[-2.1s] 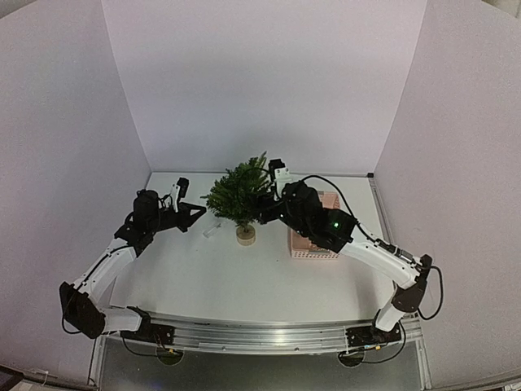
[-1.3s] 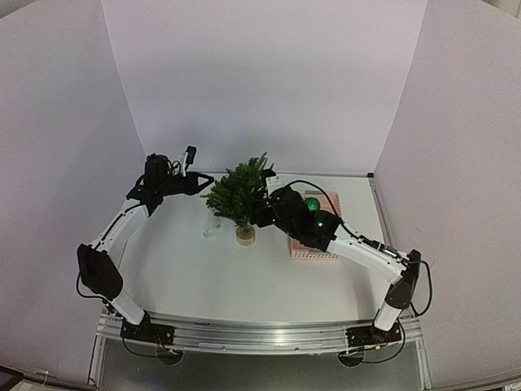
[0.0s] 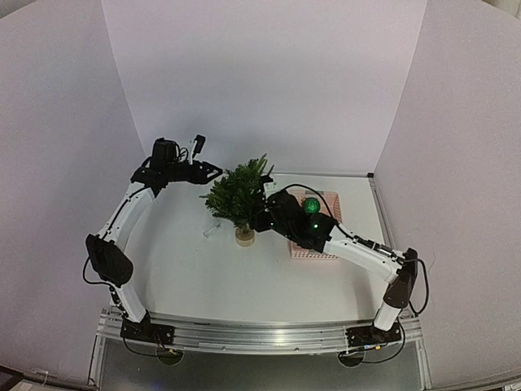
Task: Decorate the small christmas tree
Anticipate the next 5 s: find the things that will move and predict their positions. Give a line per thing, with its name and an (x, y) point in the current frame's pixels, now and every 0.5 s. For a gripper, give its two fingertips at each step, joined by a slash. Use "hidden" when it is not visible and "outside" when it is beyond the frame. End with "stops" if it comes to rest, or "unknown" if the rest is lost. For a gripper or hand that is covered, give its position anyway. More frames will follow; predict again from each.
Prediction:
string lights with clear battery box: (212, 231) (212, 231) (212, 231) (213, 232) (213, 232) (213, 233) (213, 236) (216, 242) (216, 242) (216, 242) hidden
left gripper: (222, 172)/(222, 170) (222, 166)/(222, 165) (224, 152)/(224, 150) (216, 148)/(216, 147) (217, 165)/(216, 163) (215, 201)/(214, 198) (224, 221)/(222, 209) (218, 233)/(215, 213) (217, 255)/(216, 235) (242, 256)/(239, 256) (248, 256)/(244, 260)
right gripper: (245, 222)/(245, 218) (246, 221)/(246, 218) (248, 220)/(248, 216) (254, 212)/(254, 209) (255, 212)/(255, 209) (256, 211)/(256, 208) (261, 206)/(261, 204) (262, 205)/(262, 202) (263, 205)/(263, 203) (265, 209)/(265, 206) (267, 210)/(267, 208)

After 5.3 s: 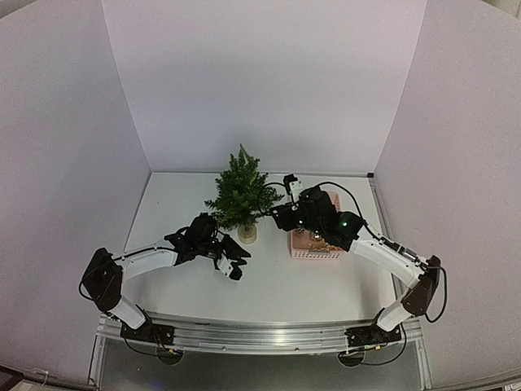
left gripper: (252, 256)/(247, 263) (249, 260)/(247, 261) (230, 226)/(229, 212) (225, 201)/(224, 197) (210, 191)/(210, 189) (212, 202)/(211, 200) (215, 192)/(214, 191) (217, 183)/(217, 182) (218, 186)/(217, 184) (219, 191)/(217, 189) (218, 196)/(216, 194)

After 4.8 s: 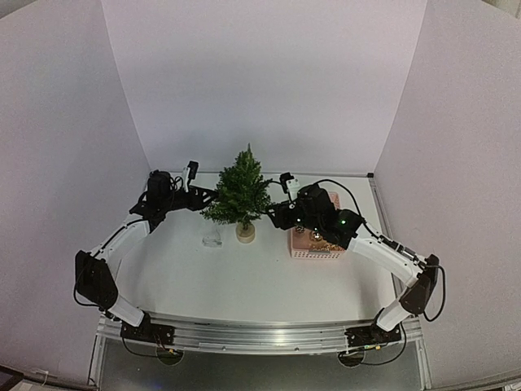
string lights with clear battery box: (212, 240) (212, 240) (212, 240) (212, 241) (218, 246) (225, 250) stops
left gripper: (219, 195)/(217, 192) (215, 199)/(213, 197) (210, 204)/(209, 202) (212, 214)/(211, 210) (222, 225)/(221, 219) (232, 234)/(229, 226) (227, 236)/(220, 223) (213, 232)/(207, 223) (196, 227)/(195, 224) stops
right gripper: (265, 209)/(265, 207) (262, 212)/(262, 209) (259, 215)/(259, 212) (265, 210)/(265, 207) (273, 204)/(273, 201) (278, 200)/(278, 197) (292, 193)/(292, 190) (306, 198)/(307, 194) (315, 213)/(316, 209) (312, 225)/(315, 221) (309, 234)/(318, 229)

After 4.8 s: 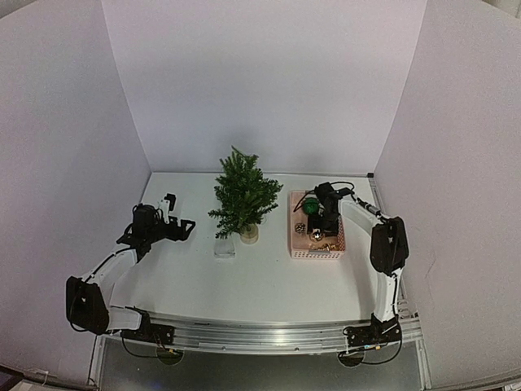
shiny gold ball ornament: (317, 235) (315, 235) (314, 234) (313, 211) (298, 191) (280, 188) (281, 202) (283, 211) (285, 216) (282, 217) (276, 221)
right gripper: (309, 233)/(317, 228) (309, 237)/(320, 232) (309, 236)/(319, 232) (307, 212)/(314, 208) (293, 193)/(297, 187) (275, 191)/(279, 184) (275, 205)/(279, 198) (276, 214)/(280, 207) (278, 218)/(282, 212) (276, 220)/(279, 214) (271, 218)/(275, 214)

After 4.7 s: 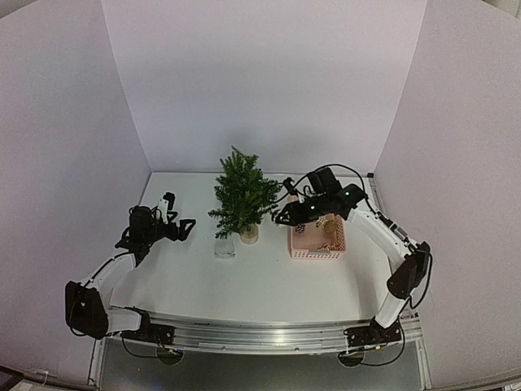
shiny gold ball ornament: (280, 218) (271, 221) stops
pine cone ornament: (300, 228) (300, 228) (300, 228) (300, 228) (300, 228) (300, 228) (300, 227) (302, 214) (296, 196) (290, 185) (288, 181)
right gripper: (274, 221)/(278, 215) (270, 218)/(274, 215) (282, 210)/(285, 207) (300, 204)/(304, 201) (299, 221)/(305, 219) (296, 228)/(304, 226) (295, 228)/(303, 226) (298, 215)/(303, 213) (294, 197)/(297, 194) (289, 187)/(292, 183) (287, 183)/(291, 180)

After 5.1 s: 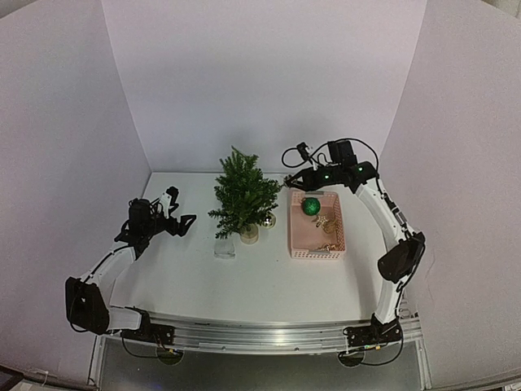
pine cone ornament: (288, 181) (288, 185) (288, 188) (288, 188) (289, 185) (291, 182) (290, 182) (289, 188) (289, 192) (288, 193) (284, 194)
right gripper: (287, 183)/(291, 180) (288, 187)/(291, 183) (288, 189)/(290, 186) (288, 190)/(290, 187) (289, 187)/(291, 184) (290, 184)/(292, 181) (290, 183)/(292, 180) (289, 191)/(291, 187) (289, 194)/(291, 190) (288, 195)/(290, 191) (285, 195)/(286, 191)

